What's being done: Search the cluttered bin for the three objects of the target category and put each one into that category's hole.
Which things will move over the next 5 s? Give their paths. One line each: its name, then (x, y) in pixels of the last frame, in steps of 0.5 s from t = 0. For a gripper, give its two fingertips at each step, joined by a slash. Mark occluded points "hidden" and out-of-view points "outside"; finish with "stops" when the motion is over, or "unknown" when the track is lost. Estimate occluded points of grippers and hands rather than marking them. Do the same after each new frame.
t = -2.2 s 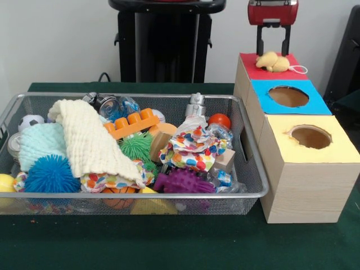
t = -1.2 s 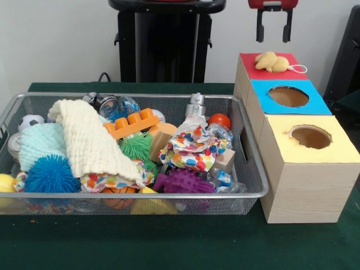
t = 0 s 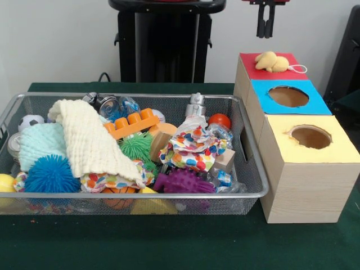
gripper: (262, 37)/(262, 37) (262, 50)/(262, 50) (258, 63)/(258, 63) (260, 72)/(260, 72) (261, 73)/(261, 73) (265, 72)/(265, 72) (271, 68)/(271, 68) (269, 68)/(269, 68) (268, 60)/(268, 60) (265, 55)/(265, 55) (271, 48)/(271, 48)

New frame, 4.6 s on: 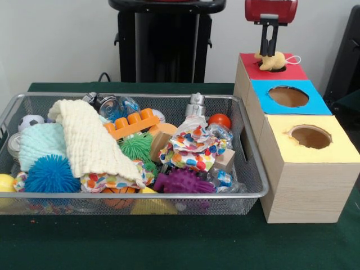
gripper: (266, 55)/(266, 55) (272, 45)/(272, 45) (261, 44)/(261, 44) (247, 55)/(247, 55) (246, 57)/(246, 57) (245, 53)/(245, 53) (245, 43)/(245, 43) (246, 39)/(246, 39) (257, 42)/(257, 42) (276, 49)/(276, 49) (274, 58)/(274, 58)

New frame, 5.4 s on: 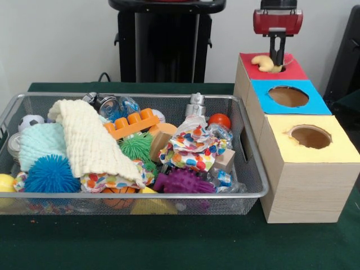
yellow plush bunny with white loop: (268, 65) (268, 70) (269, 75) (270, 75) (270, 73) (270, 69) (269, 68) stops
gripper: (274, 66)/(274, 66) (269, 81)/(269, 81) (271, 89)/(271, 89) (273, 90)/(273, 90) (277, 83)/(277, 83) (277, 73)/(277, 73) (276, 66)/(276, 66) (275, 65)/(275, 65) (275, 59)/(275, 59) (278, 56)/(278, 56) (277, 53)/(277, 53)

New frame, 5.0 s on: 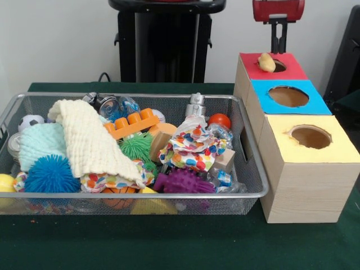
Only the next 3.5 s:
gripper: (277, 54)/(277, 54) (276, 46)/(276, 46) (273, 45)/(273, 45) (260, 55)/(260, 55) (251, 65)/(251, 65) (251, 64)/(251, 64) (248, 58)/(248, 58) (244, 43)/(244, 43)

